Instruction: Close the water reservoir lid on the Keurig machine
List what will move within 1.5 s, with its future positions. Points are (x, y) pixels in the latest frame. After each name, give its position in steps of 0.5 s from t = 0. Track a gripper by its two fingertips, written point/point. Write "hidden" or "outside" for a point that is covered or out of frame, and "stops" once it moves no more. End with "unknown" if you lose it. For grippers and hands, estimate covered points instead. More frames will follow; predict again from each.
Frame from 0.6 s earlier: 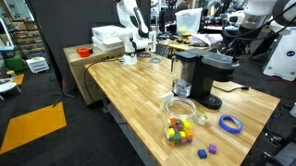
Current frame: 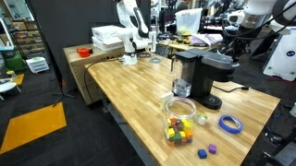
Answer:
black robot gripper: (221, 55)/(234, 61) (218, 51)/(228, 57) stops

